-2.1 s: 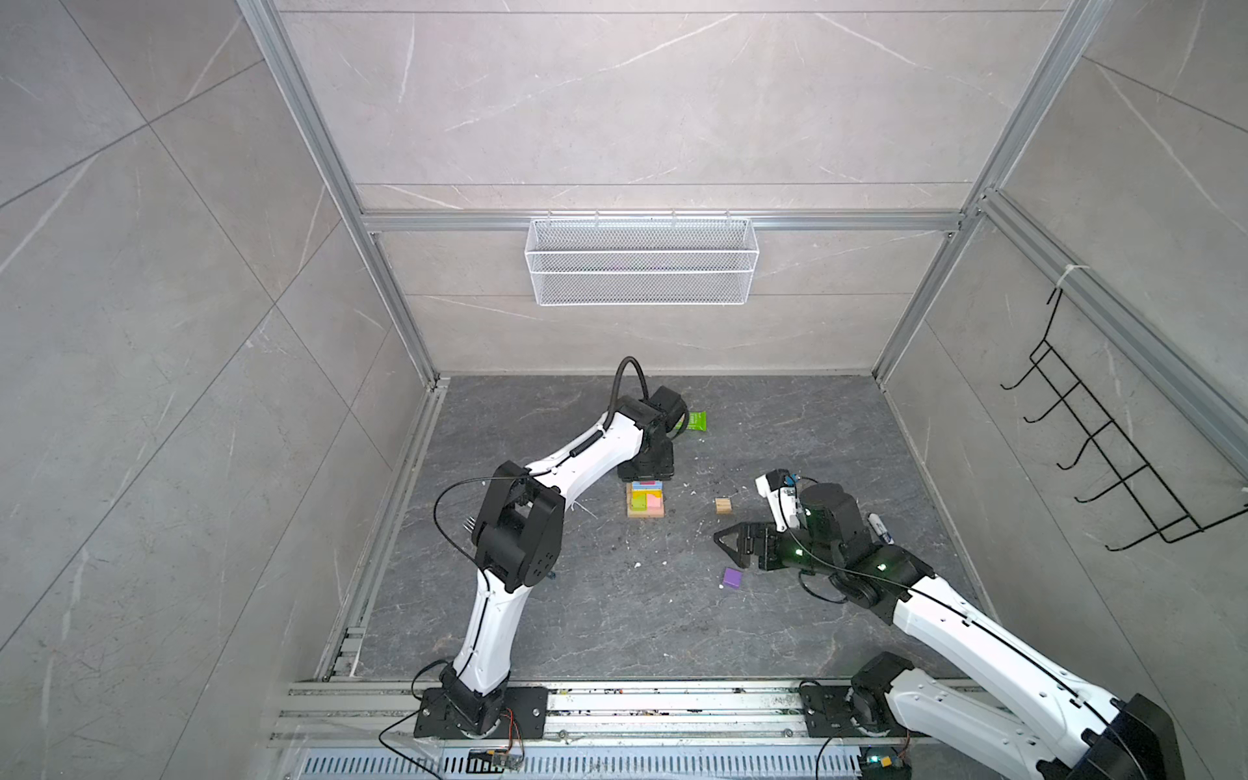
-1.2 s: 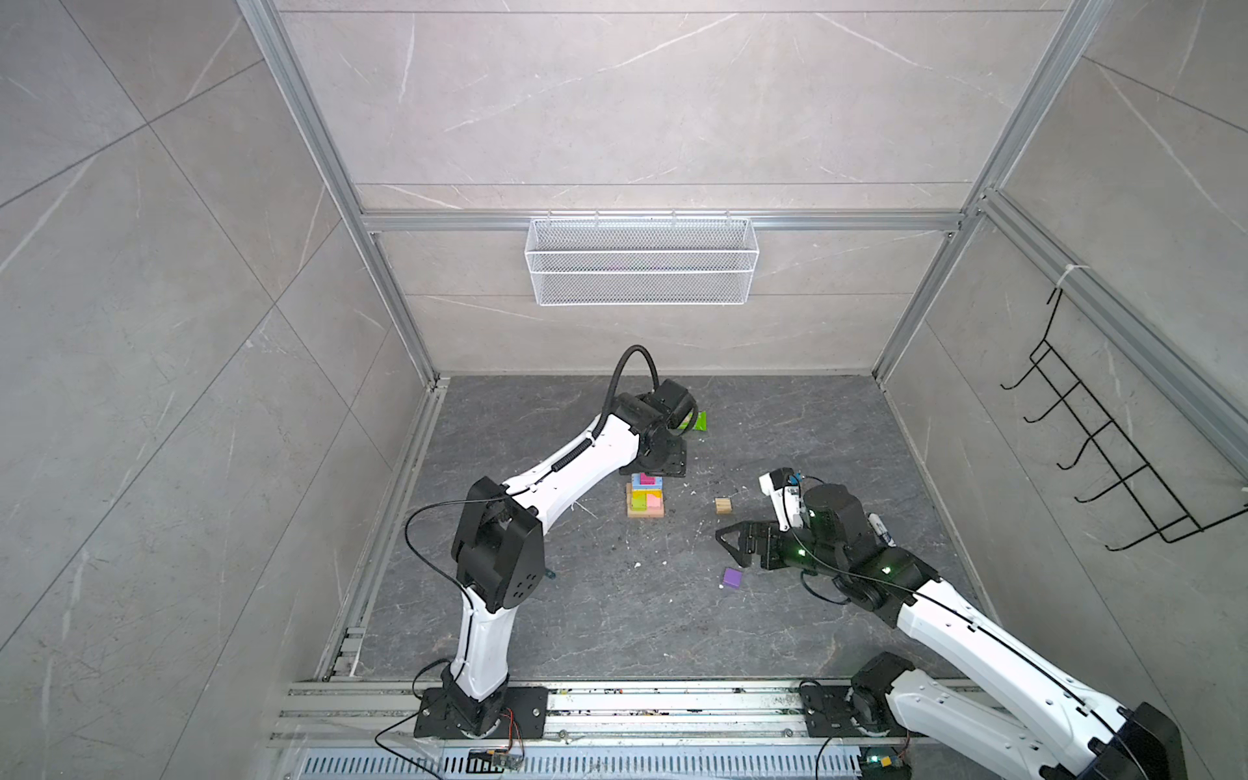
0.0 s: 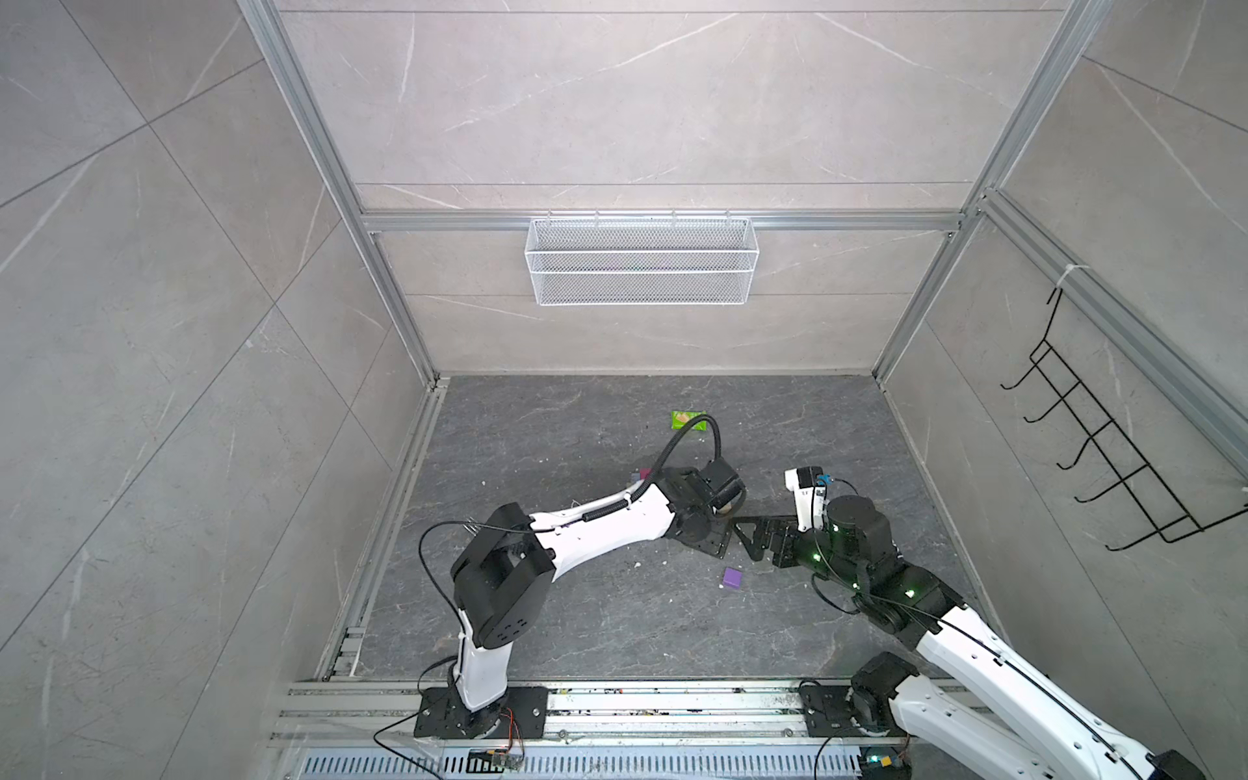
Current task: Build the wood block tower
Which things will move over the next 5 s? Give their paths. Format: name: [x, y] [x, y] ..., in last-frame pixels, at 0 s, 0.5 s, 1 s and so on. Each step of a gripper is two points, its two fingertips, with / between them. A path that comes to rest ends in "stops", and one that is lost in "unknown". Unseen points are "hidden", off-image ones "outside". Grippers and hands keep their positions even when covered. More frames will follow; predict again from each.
robot's left gripper: [687, 531]/[721, 544] [705, 554]/[734, 566] [715, 561]/[742, 572] [718, 564]/[746, 575] [718, 566]/[746, 576] [716, 572]/[741, 582] [714, 571]/[742, 582] [715, 569]/[745, 581] [713, 569]/[740, 579] stops
robot's right gripper: [732, 521]/[770, 520] [742, 524]/[781, 525] [750, 532]/[791, 535] [764, 539]/[809, 545] [787, 546]/[838, 565] [797, 546]/[848, 568] stops

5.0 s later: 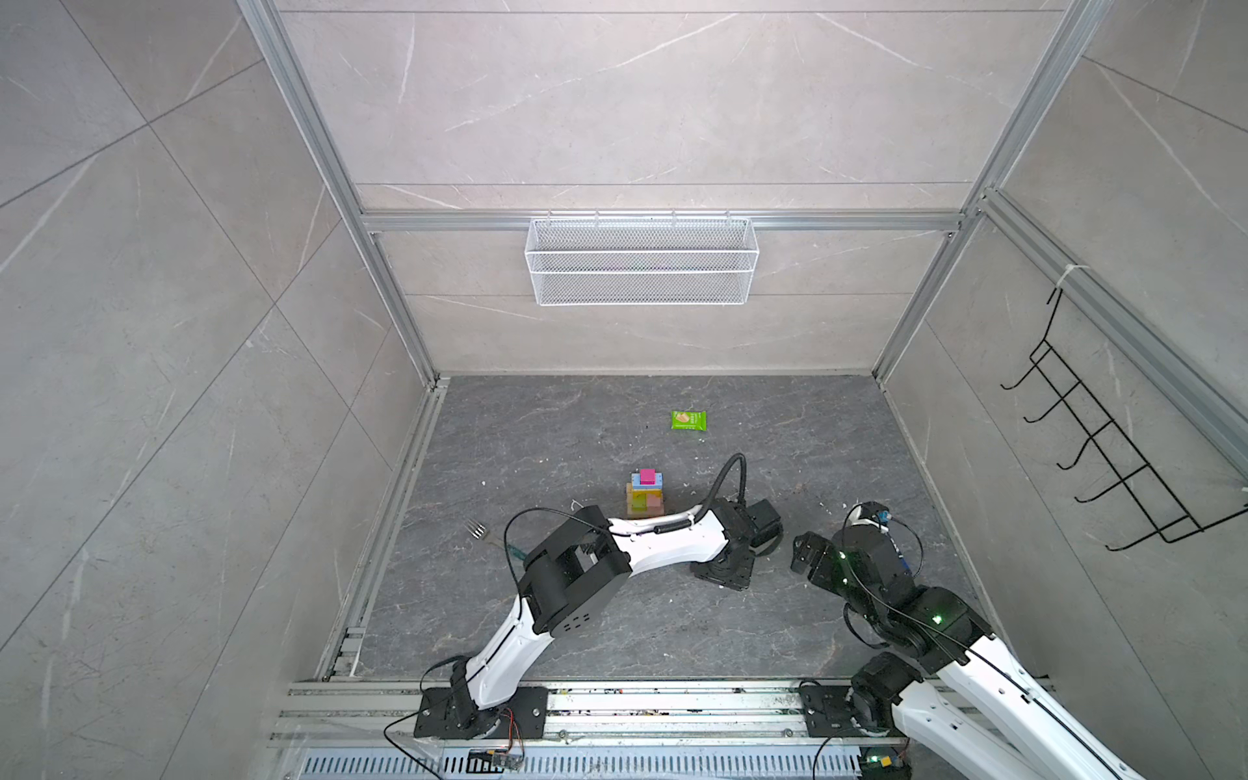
robot's left gripper: [712, 575]/[733, 581] [712, 574]/[725, 578] [696, 553]/[710, 557] [679, 507]/[692, 509] [651, 475]/[664, 475] [642, 467]/[655, 467] stops
robot's right gripper: [796, 541]/[845, 563] [788, 539]/[837, 558] [762, 534]/[806, 544] [747, 533]/[787, 537] [740, 533]/[778, 536] stops

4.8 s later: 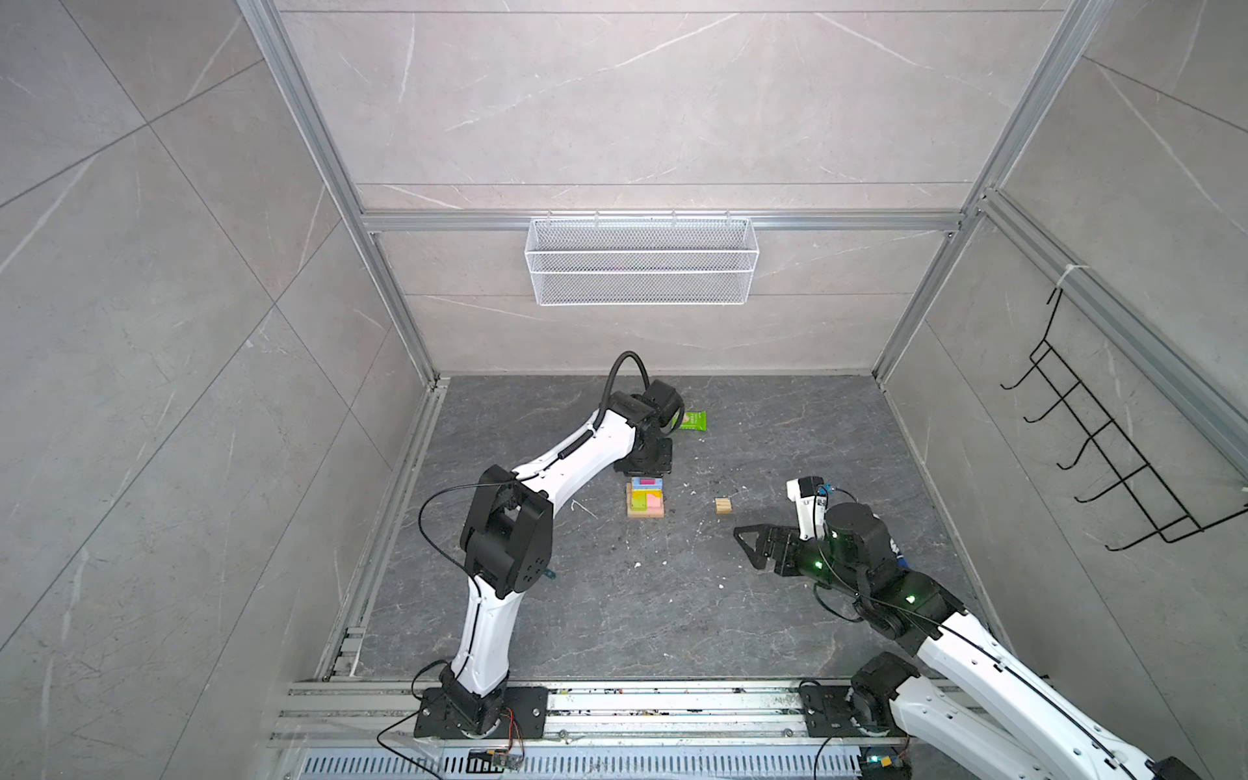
robot's left gripper: [642, 471]/[655, 471] [641, 473]/[654, 473] [641, 472]/[654, 473] [632, 473]/[664, 474] [630, 473]/[667, 474] [662, 458]/[700, 461] [698, 470]/[733, 475] [710, 488]/[740, 492] [711, 493]/[738, 496] [712, 498]/[738, 502] [716, 502]/[729, 504]
robot's right gripper: [735, 532]/[771, 534] [735, 532]/[771, 534] [735, 532]/[771, 534] [735, 532]/[771, 534] [735, 532]/[771, 534] [737, 530]/[773, 532] [744, 532]/[780, 533] [752, 536]/[790, 538] stops

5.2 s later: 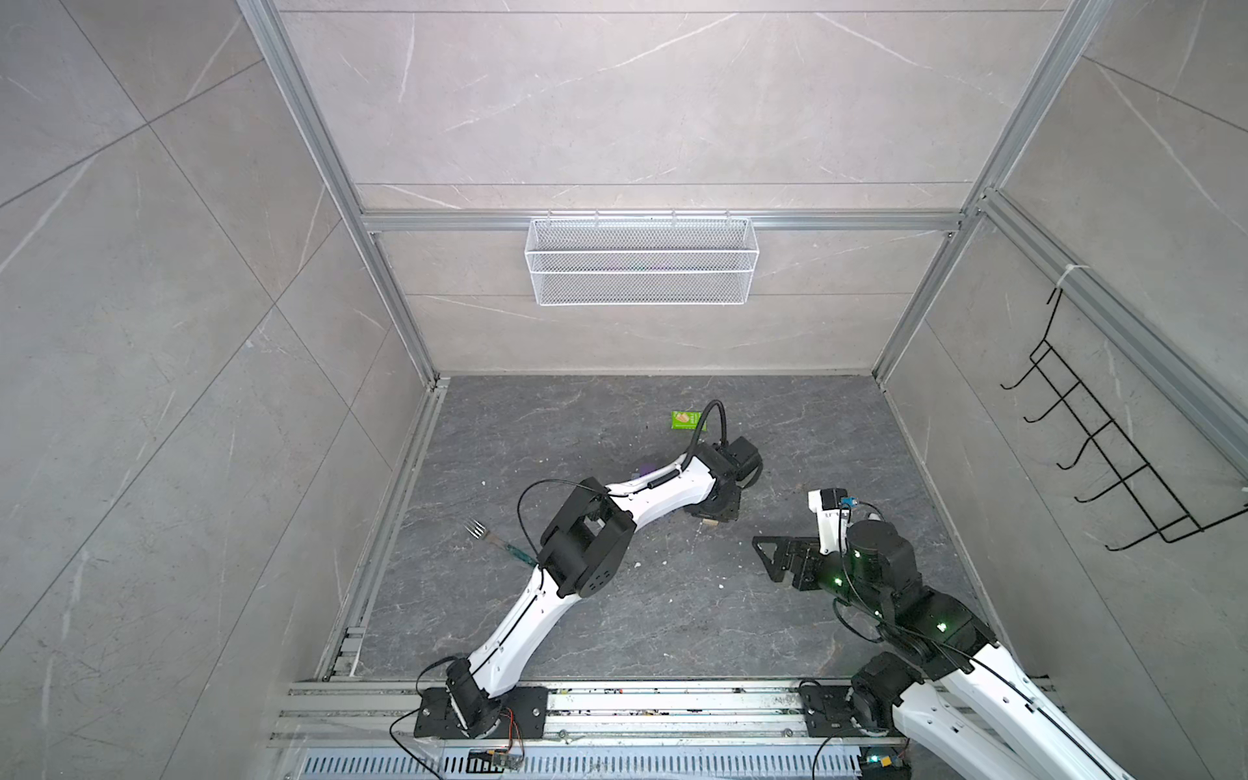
robot's left gripper: [706, 511]/[719, 513] [675, 539]/[688, 542] [671, 550]/[695, 555] [670, 554]/[689, 558] [671, 555]/[685, 558] [674, 537]/[689, 541] [655, 510]/[670, 512] [639, 476]/[654, 478] stops

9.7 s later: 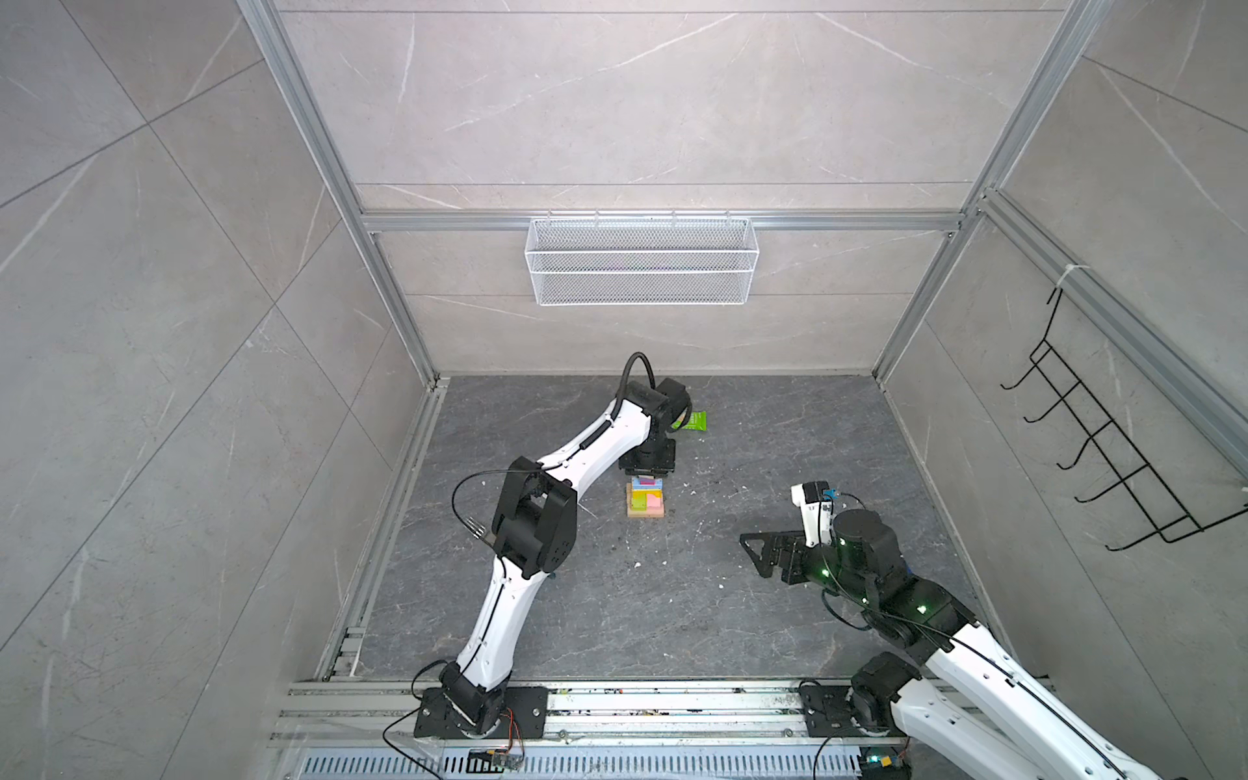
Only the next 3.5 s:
robot's left gripper: [639, 475]/[656, 476] [640, 474]/[655, 475] [638, 475]/[658, 475] [631, 474]/[664, 475] [619, 452]/[667, 455] [582, 441]/[630, 451] [493, 457]/[542, 459] [482, 490]/[527, 488]
robot's right gripper: [741, 538]/[778, 536] [741, 539]/[779, 537] [742, 540]/[779, 538] [741, 540]/[779, 538] [737, 535]/[778, 533] [736, 491]/[784, 484] [781, 459]/[833, 464] [795, 471]/[848, 477]

